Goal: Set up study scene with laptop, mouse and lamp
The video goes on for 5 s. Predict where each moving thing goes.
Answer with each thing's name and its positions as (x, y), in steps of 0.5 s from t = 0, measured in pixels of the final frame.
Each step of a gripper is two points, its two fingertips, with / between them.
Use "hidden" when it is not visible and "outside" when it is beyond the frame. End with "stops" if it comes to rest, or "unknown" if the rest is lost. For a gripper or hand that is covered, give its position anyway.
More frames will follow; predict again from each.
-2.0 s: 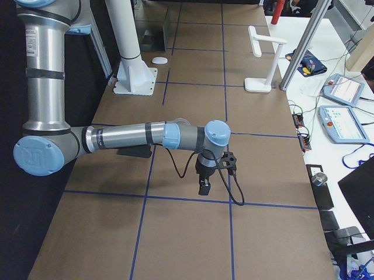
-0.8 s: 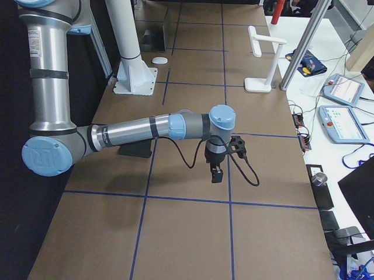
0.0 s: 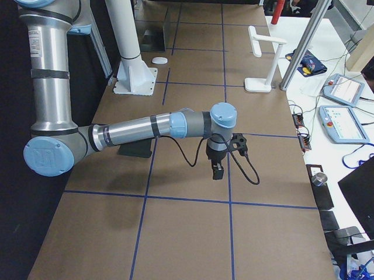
robot's left gripper: outside outside (207, 1)/(199, 5) (196, 6)/(186, 6) (185, 13)/(174, 10) (176, 15)/(166, 11) (176, 15)/(165, 11) (175, 17)/(165, 13) (175, 18)/(164, 15) (173, 19)/(165, 16) (171, 19)/(167, 18)

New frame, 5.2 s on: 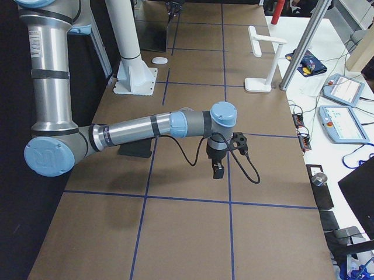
grey open laptop: (155, 34) (157, 35) (162, 38) (169, 40) (175, 43) (183, 46) (196, 52) (206, 60) (215, 66) (217, 68) (220, 69)
robot's left gripper: (171, 19)/(168, 18) (173, 19)/(171, 18) (178, 16)/(177, 16) (180, 17)/(180, 17) (188, 19)/(188, 19) (197, 17)/(197, 17) (212, 23)/(211, 23) (223, 30)/(223, 30) (232, 43)/(231, 43) (236, 46)/(235, 46) (238, 43)/(233, 43)

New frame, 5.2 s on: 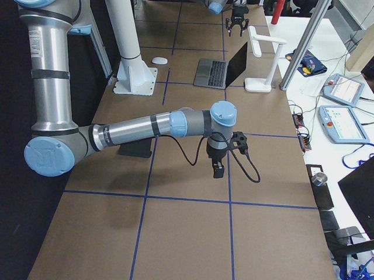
robot's left gripper: (238, 38)/(230, 38) (228, 20)/(217, 21) (218, 7)/(211, 11) outside outside stops
robot's right gripper: (211, 158)/(216, 177) (211, 157)/(216, 175) (212, 155)/(217, 173) (206, 136)/(207, 153) (187, 128)/(186, 145) (173, 127)/(171, 144) (166, 130)/(163, 146) (158, 141)/(156, 157) (150, 146)/(148, 163) (147, 146)/(144, 162) (145, 146)/(143, 162)

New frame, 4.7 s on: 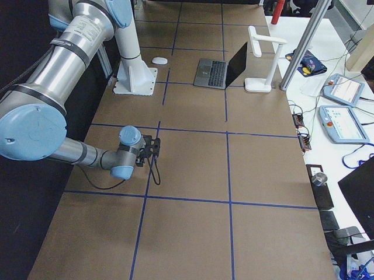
black mouse pad: (136, 146) (136, 146) (136, 145) (139, 138) (145, 127) (161, 115) (181, 104) (202, 93) (210, 95) (211, 96) (212, 98)
robot's right gripper: (146, 146)/(144, 162) (144, 147)/(142, 162) (143, 150)/(142, 160) (144, 148)/(144, 149) (155, 130)/(155, 130) (173, 118)/(173, 119) (194, 101)/(194, 101) (211, 96)/(211, 96) (218, 97)/(218, 98) (219, 96)/(218, 100) (220, 94)/(218, 106)

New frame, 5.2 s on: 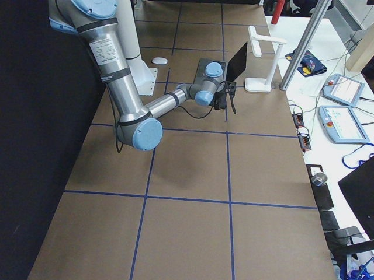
robot's left gripper: outside outside (210, 5)/(206, 10) (198, 22)/(194, 29) (179, 39)/(176, 46) (165, 47)/(161, 54) (162, 50)/(158, 57) (161, 54)/(158, 61) (161, 57)/(158, 64) stops
robot's right gripper: (221, 96)/(219, 109) (220, 99)/(221, 110) (221, 117)/(226, 130) (211, 150)/(219, 167) (204, 159)/(211, 176) stops

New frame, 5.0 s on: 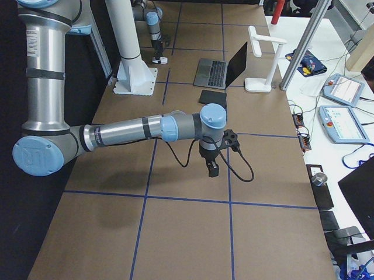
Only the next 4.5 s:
white computer mouse: (160, 61) (163, 58) (170, 57) (183, 63) (195, 73) (207, 86) (216, 96) (216, 99) stops
robot's left gripper: (161, 59)/(159, 63) (162, 56)/(160, 60) (170, 54)/(168, 58) (184, 60)/(182, 65) (198, 71)/(196, 76) (211, 88)/(211, 94) (217, 95)/(216, 101) (216, 93)/(215, 102) (218, 88)/(218, 96) (213, 68)/(211, 75)

